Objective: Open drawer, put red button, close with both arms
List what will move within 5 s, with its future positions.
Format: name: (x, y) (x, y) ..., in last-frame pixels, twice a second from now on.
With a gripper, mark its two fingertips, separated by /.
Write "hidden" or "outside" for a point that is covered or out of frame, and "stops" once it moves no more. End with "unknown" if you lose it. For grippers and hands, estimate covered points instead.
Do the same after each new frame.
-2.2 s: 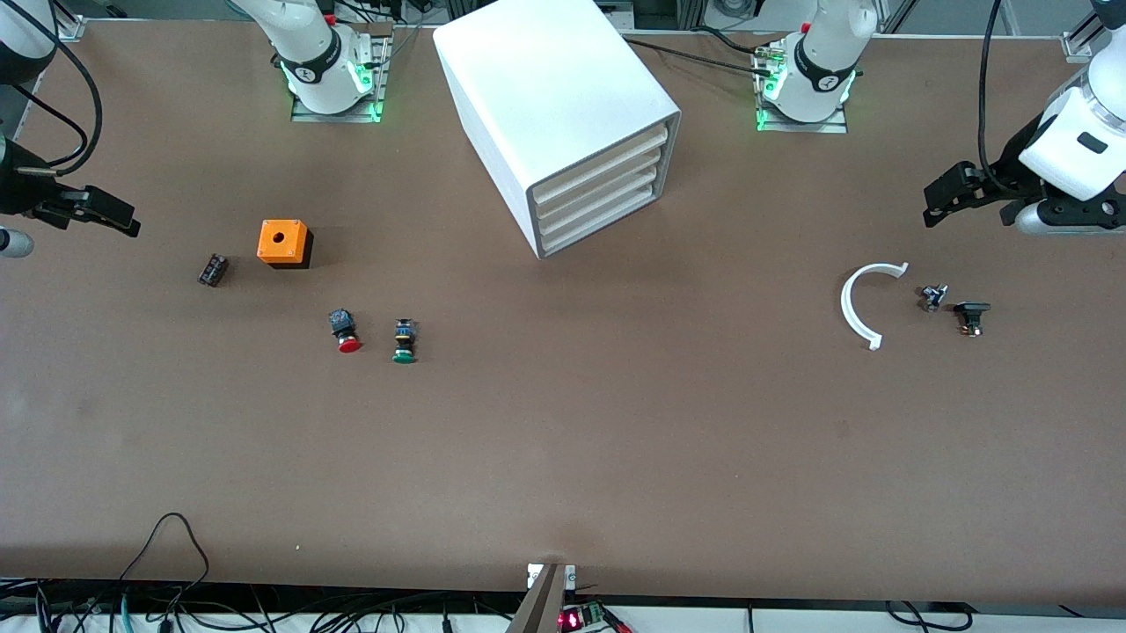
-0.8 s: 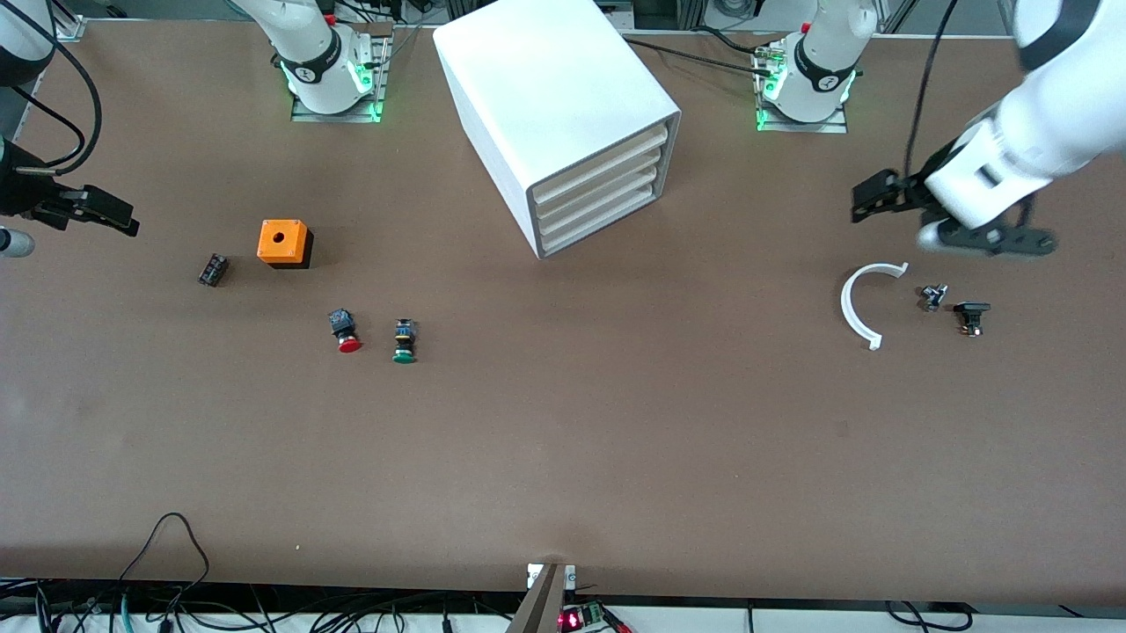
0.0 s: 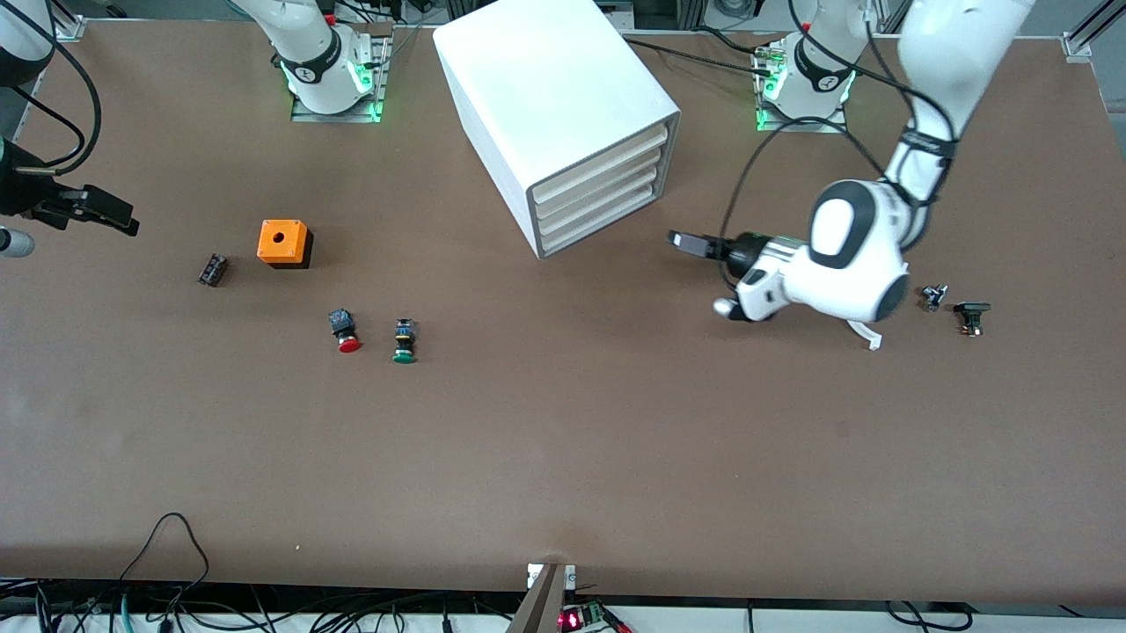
white drawer: (570, 116) (570, 116) (571, 118) (592, 157) (614, 196) (625, 216) stops
robot's left gripper: (671, 237)/(704, 241) (614, 179)/(646, 187) (602, 170)/(632, 179) (622, 193)/(636, 198) (661, 245)/(673, 248) (715, 294)/(745, 298) (796, 284)/(838, 296) (890, 190)/(958, 208) (915, 192)/(988, 207) (919, 196)/(991, 210) (925, 201)/(998, 213)
robot's right gripper: (68, 224)/(133, 230) (69, 224)/(134, 230) (70, 224)/(135, 230) (70, 224)/(135, 230) (70, 223)/(135, 229) (108, 240)/(167, 244) (217, 302)/(269, 298) (288, 333)/(336, 325) (308, 334)/(353, 322) (319, 328)/(362, 316) (334, 325)/(353, 320)

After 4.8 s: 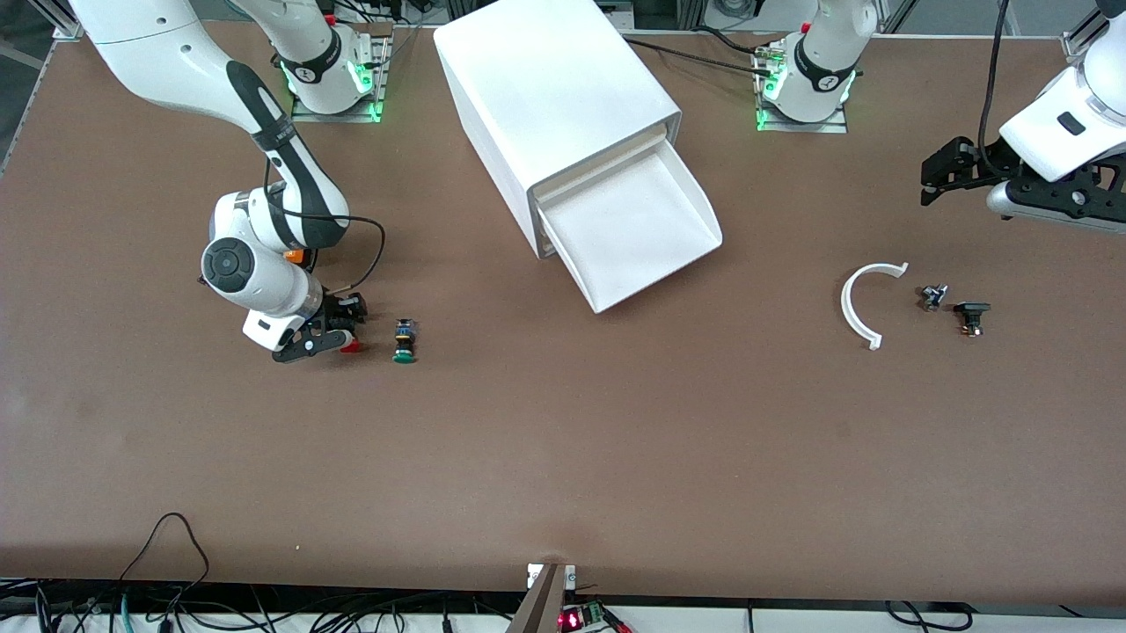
red push button: (345, 331) (341, 334) (322, 356) (368, 364) (503, 310) (547, 280) (590, 250) (626, 226) stops
robot's left gripper: (925, 200)/(998, 213) (925, 201)/(998, 213) (925, 201)/(998, 214) (925, 201)/(997, 214) (924, 201)/(997, 214) (924, 201)/(997, 214) (922, 201)/(995, 214) (921, 200)/(994, 214) (919, 200)/(992, 214) (907, 208)/(978, 223) (811, 267)/(872, 280)
robot's right gripper: (328, 326)/(358, 318) (336, 327)/(355, 322) (304, 351)/(326, 345) (351, 366)/(374, 353) (492, 317)/(509, 297) (576, 283)/(583, 262) (609, 248)/(609, 227) (613, 241)/(610, 222) (613, 244)/(610, 223) (622, 245)/(624, 199) (512, 280)/(544, 232)

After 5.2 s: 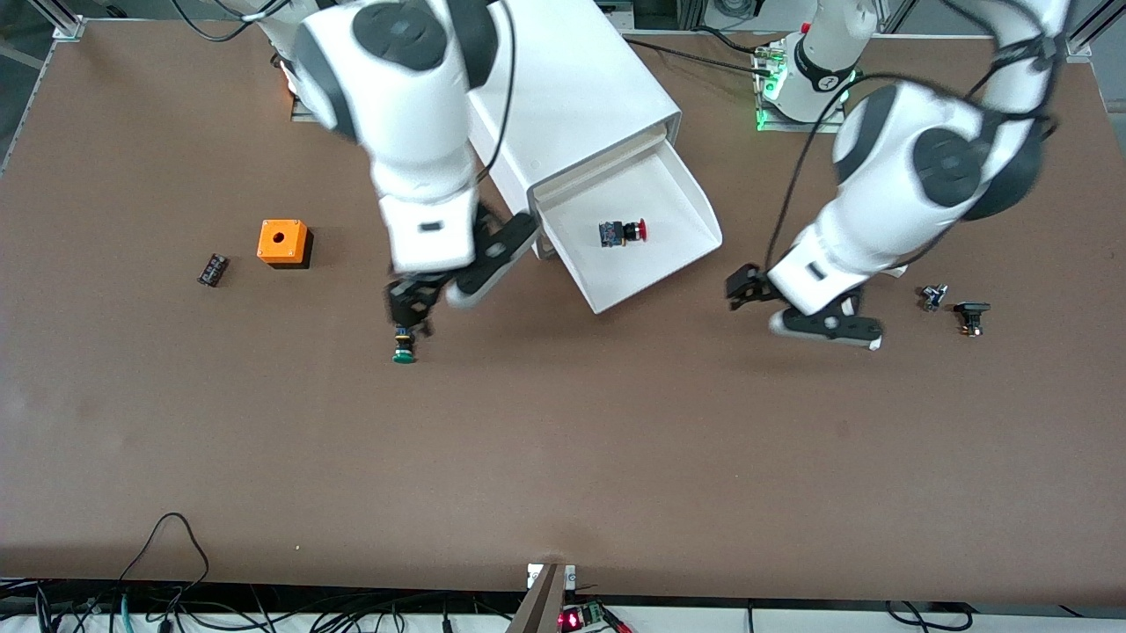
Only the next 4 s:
white drawer: (625, 216) (625, 216) (617, 203) (592, 158) (572, 120) stops
red push button: (623, 232) (623, 232) (615, 220) (600, 195) hidden hidden hidden hidden hidden
robot's left gripper: (735, 304)/(792, 311) (699, 313)/(747, 311) (672, 281)/(718, 275) (641, 227)/(688, 224) (615, 199)/(661, 196) (622, 214)/(668, 209) (766, 316)/(807, 294) (895, 250)/(955, 238) (939, 243)/(1006, 241)
robot's right gripper: (424, 330)/(470, 284) (331, 326)/(398, 318) (163, 320)/(227, 340) (53, 300)/(119, 315) (24, 271)/(91, 282) (48, 242)/(114, 252) (58, 222)/(123, 232) stops

